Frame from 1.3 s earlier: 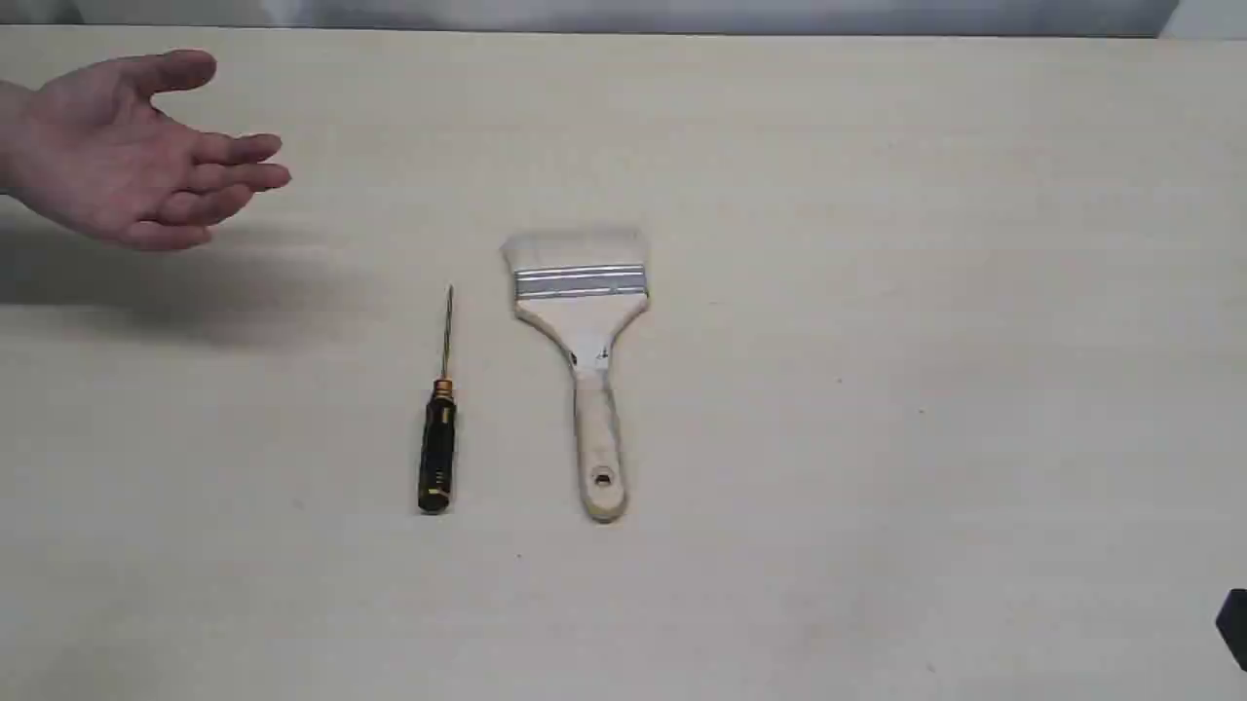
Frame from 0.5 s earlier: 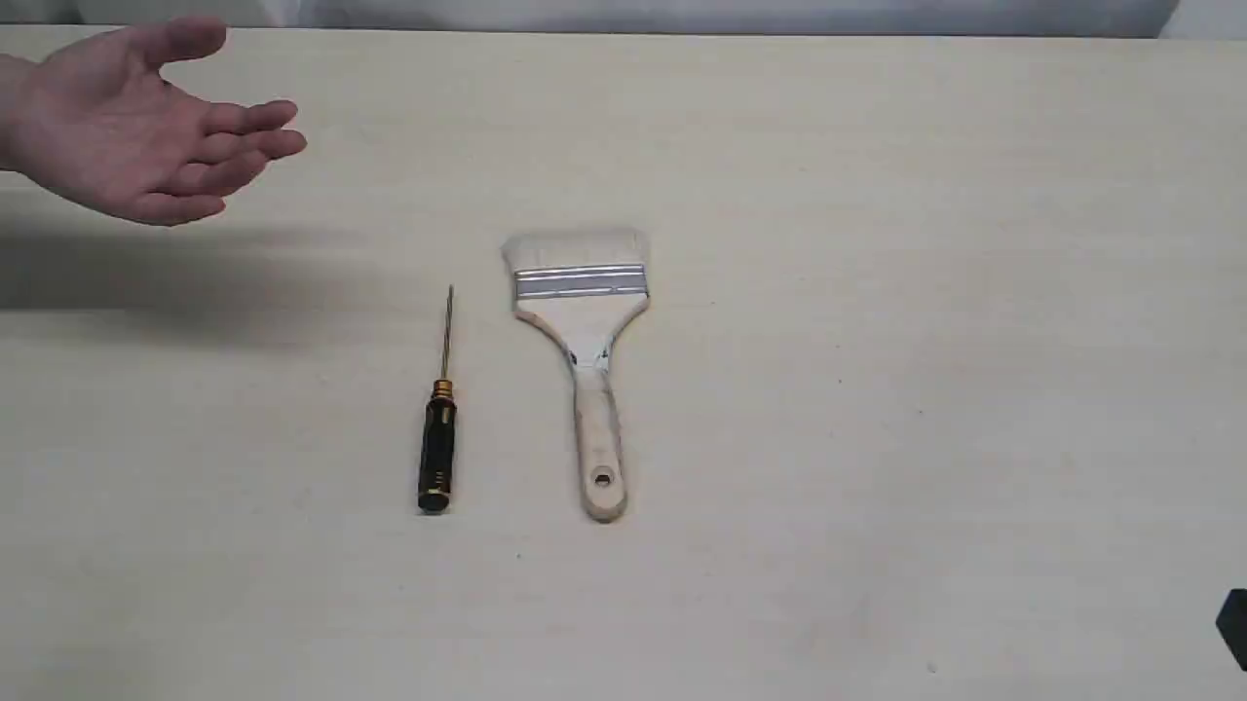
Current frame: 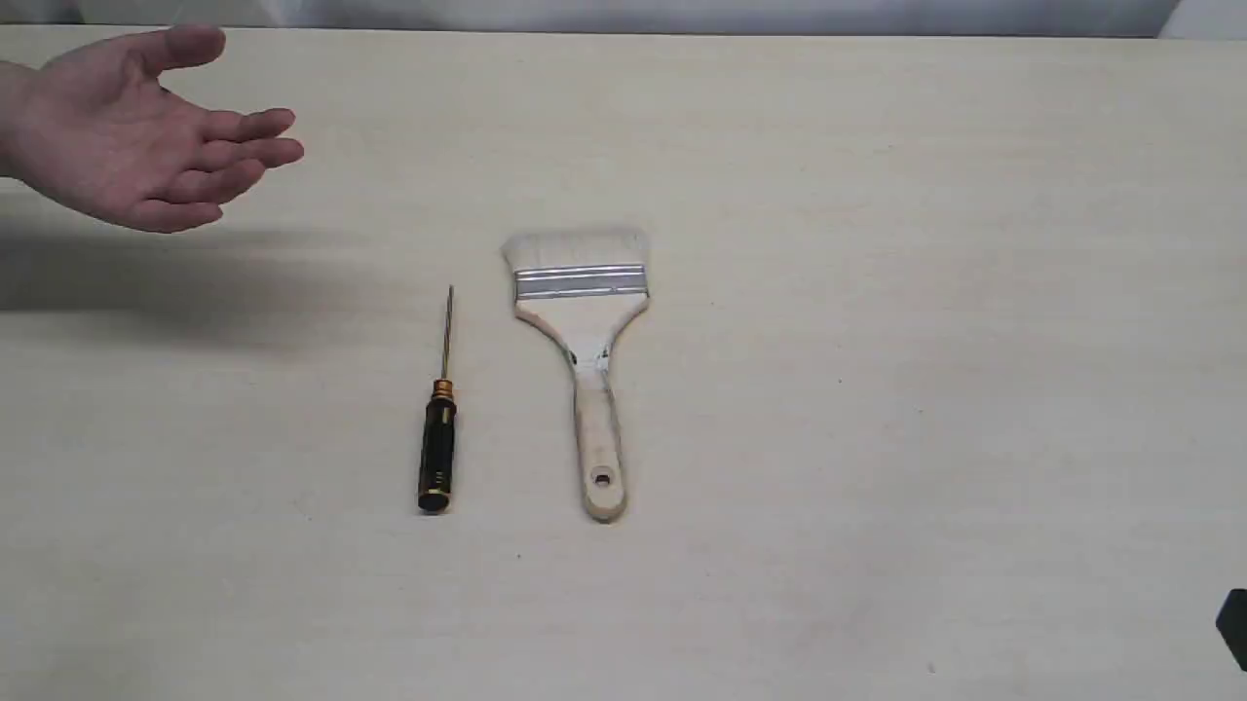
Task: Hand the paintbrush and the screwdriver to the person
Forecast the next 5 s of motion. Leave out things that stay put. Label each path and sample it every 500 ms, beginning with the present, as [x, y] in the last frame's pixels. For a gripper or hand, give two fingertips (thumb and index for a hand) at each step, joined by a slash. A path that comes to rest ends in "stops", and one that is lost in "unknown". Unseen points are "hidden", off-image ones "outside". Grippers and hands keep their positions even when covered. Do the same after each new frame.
wide paintbrush with wooden handle: [585, 362] [585, 362] [585, 362] [585, 362] [585, 362] [585, 362] [585, 362] [585, 362] [585, 362] [585, 362] [567, 337]
person's hand: [220, 39]/[292, 117] [222, 38]/[294, 116] [223, 38]/[295, 114] [224, 37]/[296, 113] [226, 27]/[299, 103] [229, 23]/[303, 99] [232, 35]/[304, 115] [234, 35]/[306, 113] [238, 39]/[308, 115] [241, 44]/[311, 120] [243, 54]/[314, 131]
robot's right gripper: outside outside outside outside outside outside outside [577, 226]/[656, 185] [553, 323]/[623, 300] [555, 404]/[624, 377] [541, 366]/[610, 347]

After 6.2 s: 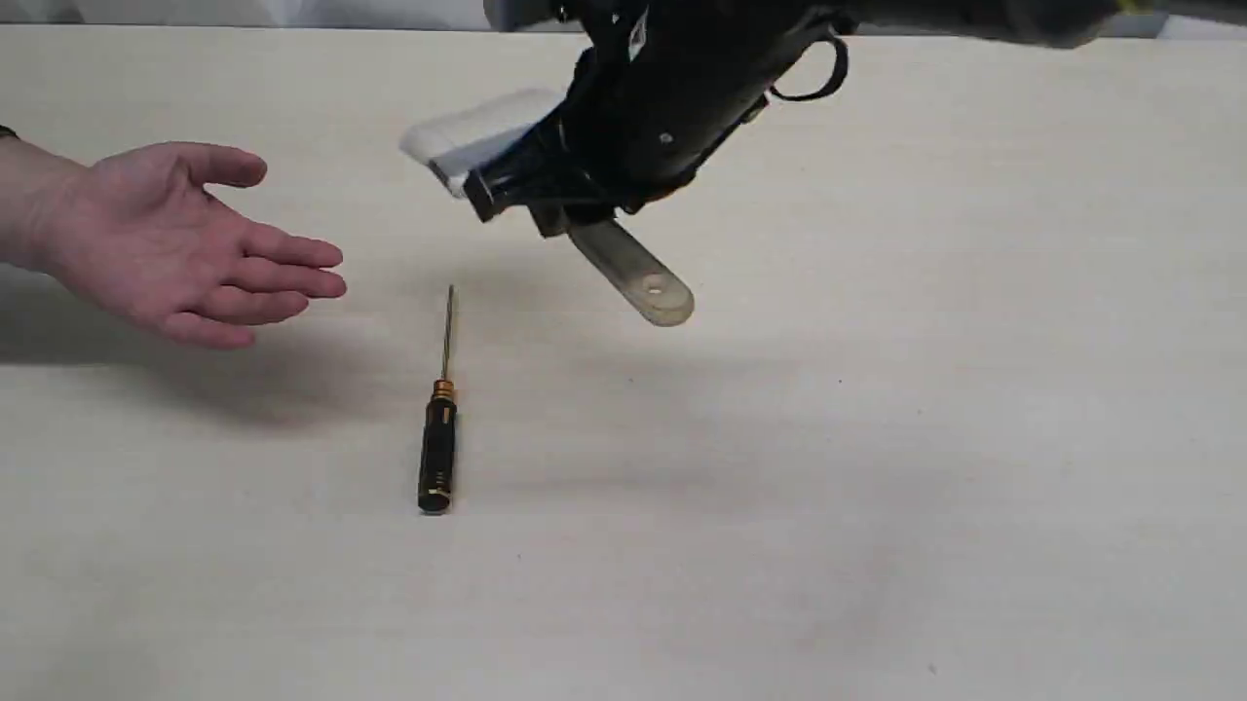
wide paintbrush with wooden handle: [544, 197] [316, 112] [153, 189] [173, 204] hidden hidden hidden hidden hidden hidden hidden
black and gold screwdriver: [440, 409] [440, 409] [440, 409] [440, 409] [440, 409] [440, 409] [440, 405] [431, 401] [262, 302] [85, 143] [137, 156]
person's hand: [263, 169]/[339, 255] [287, 146]/[359, 233] [279, 160]/[362, 248] [253, 179]/[353, 271] outside outside outside [279, 21]/[347, 130] [290, 56]/[347, 177] [281, 94]/[340, 239] [272, 108]/[353, 246]
robot's right gripper: [544, 236]/[591, 217] [195, 76]/[257, 53] [154, 238]/[204, 208] [201, 215]/[276, 174] [310, 212]/[382, 179] [394, 428]/[470, 384] [417, 471]/[490, 430] [445, 470]/[474, 451] [241, 506]/[275, 474] [82, 142]/[121, 108] [194, 217]/[246, 183]

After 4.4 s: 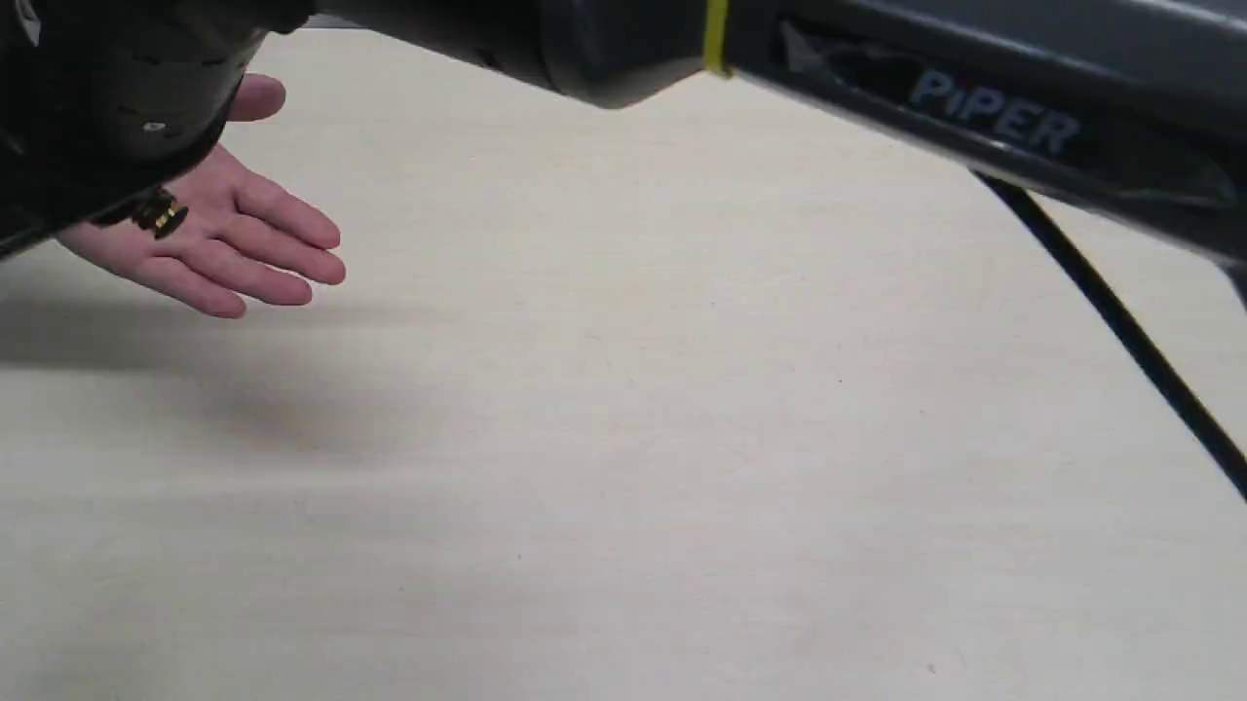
black and gold screwdriver: [74, 140] [126, 154] [128, 220] hidden hidden hidden hidden hidden hidden hidden hidden
person's hand: [283, 92]/[337, 238] [274, 105]/[350, 245] [227, 223]/[264, 330] outside outside outside outside outside outside outside outside
robot's right gripper: [64, 190]/[104, 153] [201, 196]/[236, 173] [264, 146]/[306, 114] [289, 39]/[299, 32] [624, 209]/[634, 202] [985, 369]/[994, 359] outside outside outside outside outside

